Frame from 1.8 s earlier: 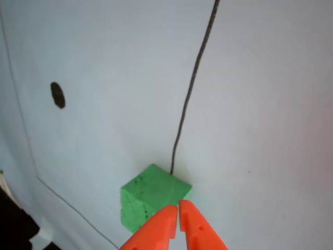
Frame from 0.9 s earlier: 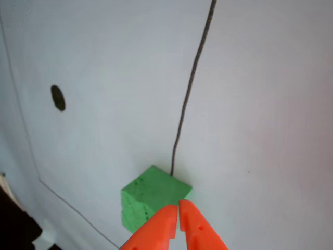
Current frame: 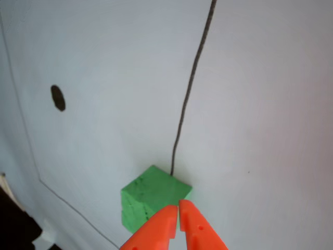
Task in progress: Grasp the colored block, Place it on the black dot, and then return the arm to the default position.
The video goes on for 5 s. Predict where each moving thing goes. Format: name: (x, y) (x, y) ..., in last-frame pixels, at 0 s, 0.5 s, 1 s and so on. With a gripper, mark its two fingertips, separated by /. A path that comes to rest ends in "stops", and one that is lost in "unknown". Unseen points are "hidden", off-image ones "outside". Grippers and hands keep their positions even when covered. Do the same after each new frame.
green block: (155, 201) (138, 192) (153, 173) (169, 154) (170, 156) (152, 166) (119, 175) (101, 196) (99, 213) (135, 216) (157, 218)
orange gripper: (174, 206)/(183, 200) (174, 205)/(184, 199) (175, 205)/(184, 199) (175, 205)/(184, 199) (157, 202)/(184, 199) (43, 207)/(184, 199) (18, 213)/(184, 199) (14, 215)/(183, 200) (14, 216)/(183, 200) (78, 207)/(183, 200) (117, 201)/(183, 200)

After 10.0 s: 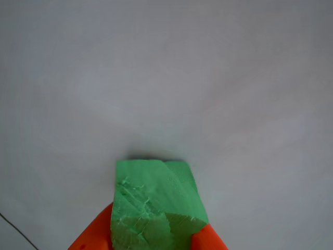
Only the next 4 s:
green block: (157, 218) (157, 218) (146, 207) (122, 162) (94, 116) (66, 81) (58, 91) (63, 99) (59, 107)
orange gripper: (117, 201)/(183, 201) (117, 201)/(183, 201) (47, 223)/(183, 201) (0, 236)/(183, 200) (64, 224)/(183, 199) (172, 205)/(183, 200) stops

